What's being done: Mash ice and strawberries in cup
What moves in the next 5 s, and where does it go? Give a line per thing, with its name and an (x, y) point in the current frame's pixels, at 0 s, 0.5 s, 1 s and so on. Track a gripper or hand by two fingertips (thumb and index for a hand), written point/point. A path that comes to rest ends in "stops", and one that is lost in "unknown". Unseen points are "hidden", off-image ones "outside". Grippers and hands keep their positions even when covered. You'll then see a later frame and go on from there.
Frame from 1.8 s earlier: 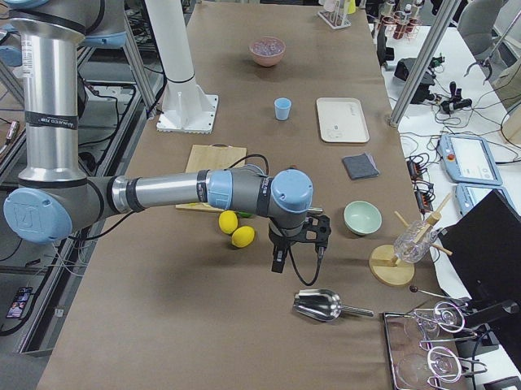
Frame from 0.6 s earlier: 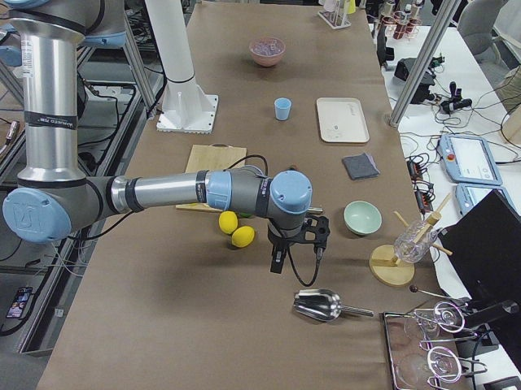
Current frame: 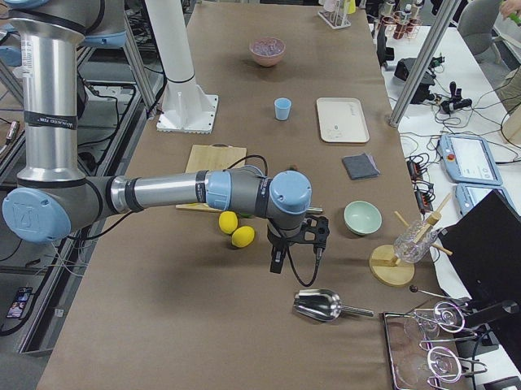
human hand: (510, 12)/(503, 18) (504, 19)/(498, 23) (502, 23)/(496, 27) (505, 22)/(498, 27) (507, 22)/(500, 27) outside outside outside outside outside outside
robot's left gripper: outside/(294, 1) outside/(294, 1) outside/(298, 0) (302, 2)/(296, 9) (293, 12)/(289, 19) (276, 25)/(271, 33) (270, 35)/(266, 42) (273, 41)/(269, 47) (275, 43)/(269, 50) (276, 46)/(270, 52) (276, 48)/(270, 54)

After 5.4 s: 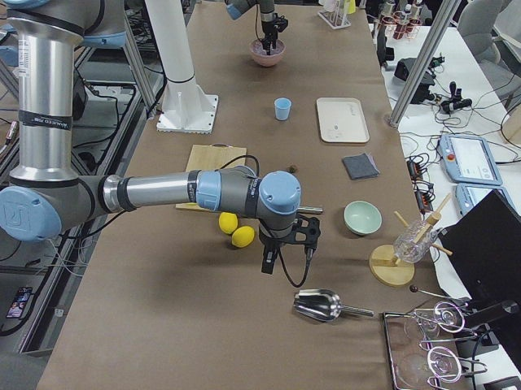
clear ice cube: (268, 52) (268, 52) (268, 52) (268, 52) (272, 49) (276, 46) (282, 52) (285, 65) (283, 81) (281, 98) hidden
robot's left gripper: (275, 50)/(269, 56) (274, 51)/(269, 56) (273, 52)/(268, 57) (272, 53)/(267, 58) (271, 52)/(269, 54) (277, 45)/(275, 47) (287, 55)/(286, 56) (285, 77)/(283, 79) (283, 95)/(281, 97) (283, 99)/(281, 101) (284, 101)/(283, 103)

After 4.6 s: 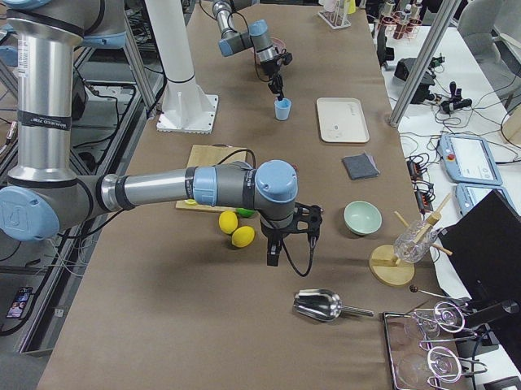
robot's left gripper: (283, 100)/(281, 101) (285, 101)/(283, 103) (288, 98)/(284, 103) (289, 84)/(285, 91) (289, 47)/(284, 55) (281, 31)/(276, 39) (277, 27)/(271, 36) (271, 35)/(265, 42) (269, 40)/(263, 46) stops

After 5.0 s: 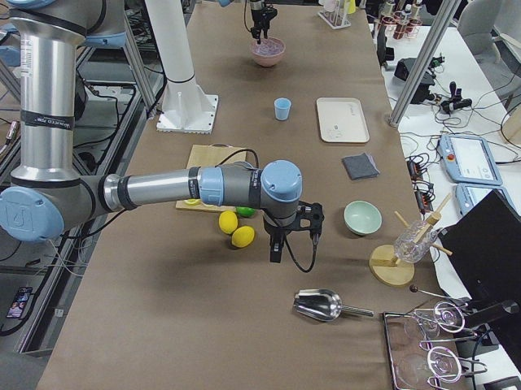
clear ice cube: (260, 46) (260, 46) (260, 46) (260, 46) (260, 46) (260, 45) (263, 43) (266, 40) (278, 50) (283, 64) (282, 79)
robot's left gripper: (266, 40)/(260, 45) (265, 40)/(259, 45) (263, 41)/(257, 46) (262, 43)/(257, 47) (263, 44)/(258, 48) (262, 45)/(259, 47) (263, 43)/(260, 45) (269, 40)/(267, 42) (283, 51)/(280, 52) (289, 70)/(287, 71) (281, 89)/(279, 91)

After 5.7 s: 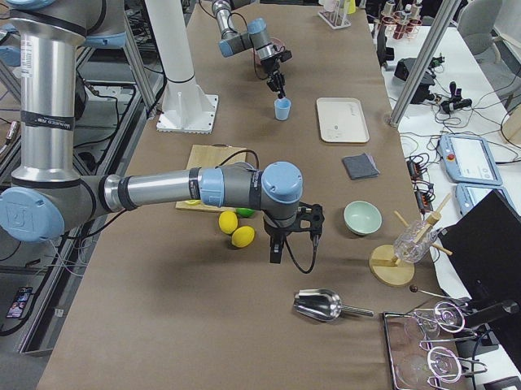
robot's left gripper: (284, 98)/(282, 99) (286, 99)/(283, 102) (289, 93)/(282, 99) (287, 67)/(280, 74) (282, 40)/(276, 48) (275, 33)/(272, 42) (272, 36)/(267, 45) (269, 37)/(263, 45) (264, 40)/(258, 47) (261, 42)/(256, 48) (258, 45)/(254, 50)

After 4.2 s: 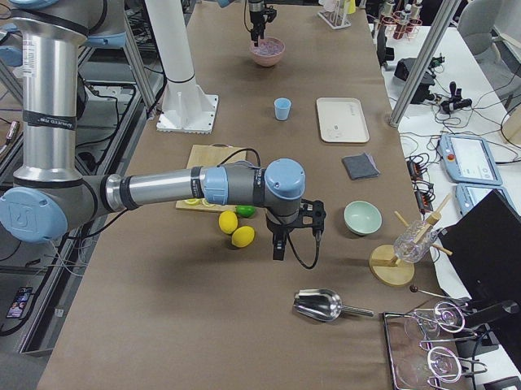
clear ice cube: (256, 50) (256, 50) (256, 50) (256, 50) (256, 50) (256, 50) (255, 50) (254, 49) (260, 43) (268, 46) (278, 62)
robot's left gripper: (263, 41)/(257, 48) (260, 43)/(256, 49) (258, 45)/(254, 50) (258, 46)/(254, 51) (258, 46)/(253, 51) (257, 47)/(253, 52) (256, 47)/(253, 52) (255, 49)/(254, 51) (259, 45)/(257, 47) (275, 38)/(273, 40) (293, 53)/(291, 54)

